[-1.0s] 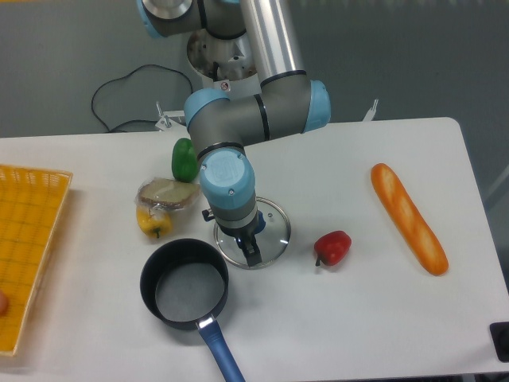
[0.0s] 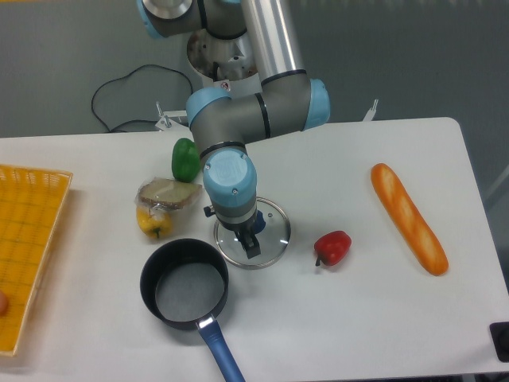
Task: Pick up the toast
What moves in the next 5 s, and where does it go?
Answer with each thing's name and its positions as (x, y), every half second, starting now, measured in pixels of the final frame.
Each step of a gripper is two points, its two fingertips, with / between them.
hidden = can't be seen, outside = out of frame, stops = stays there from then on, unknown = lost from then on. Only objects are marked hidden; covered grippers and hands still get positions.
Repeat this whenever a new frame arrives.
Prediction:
robot gripper: (254, 256)/(242, 228) (241, 239)/(227, 212) (223, 229)/(208, 201) (205, 229)/(189, 198) (195, 230)/(178, 197) (191, 229)/(175, 196) (190, 226)/(177, 198) (189, 223)/(178, 202) (189, 218)/(180, 202) (189, 211)/(181, 196) (193, 209)/(186, 195)

